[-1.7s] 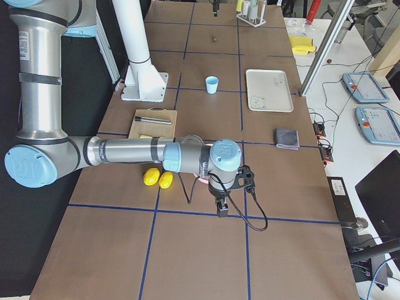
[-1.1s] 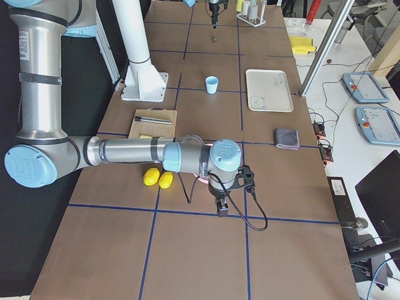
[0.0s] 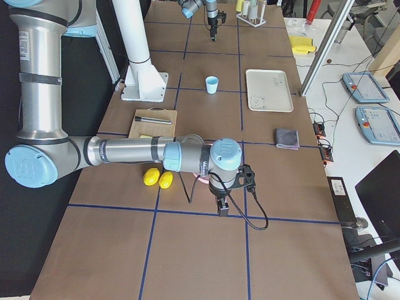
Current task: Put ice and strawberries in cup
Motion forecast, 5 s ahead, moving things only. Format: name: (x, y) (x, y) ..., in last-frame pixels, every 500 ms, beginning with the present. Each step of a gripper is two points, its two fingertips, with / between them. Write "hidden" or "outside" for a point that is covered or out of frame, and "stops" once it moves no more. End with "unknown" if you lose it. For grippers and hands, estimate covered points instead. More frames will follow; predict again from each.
small strawberry: (214, 39) (214, 39) (214, 38) (212, 38) (212, 32) (213, 25) (213, 32) (212, 43) (212, 54) (213, 62) (213, 70)
robot's left gripper: (216, 35)/(214, 41) (216, 36)/(214, 42) (214, 39)/(213, 42) (213, 39)/(212, 41) (214, 30)/(213, 32) (213, 22)/(213, 24) (216, 35)/(215, 37) (213, 47)/(213, 50) (214, 55)/(213, 59) (215, 63)/(215, 67) (213, 68)/(213, 72)
robot's right gripper: (216, 189)/(220, 211) (216, 188)/(221, 211) (217, 188)/(222, 210) (218, 187)/(223, 209) (218, 186)/(223, 209) (218, 186)/(223, 209) (219, 185)/(223, 208) (221, 183)/(225, 205) stops

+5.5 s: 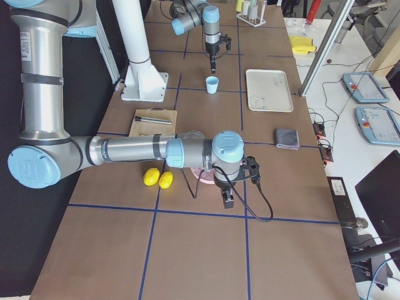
robot's left gripper: (214, 68)/(214, 73) (214, 65)/(214, 74) (216, 63)/(215, 72) (222, 44)/(219, 52) (232, 19)/(229, 25) outside/(230, 5) outside outside stops
robot's right gripper: (222, 181)/(226, 203) (221, 181)/(226, 204) (221, 182)/(226, 204) (221, 182)/(225, 204) (220, 183)/(224, 205) (220, 184)/(224, 206) (220, 184)/(224, 206) (220, 183)/(224, 205) (220, 184)/(224, 206) (217, 185)/(221, 207) (209, 193)/(216, 215)

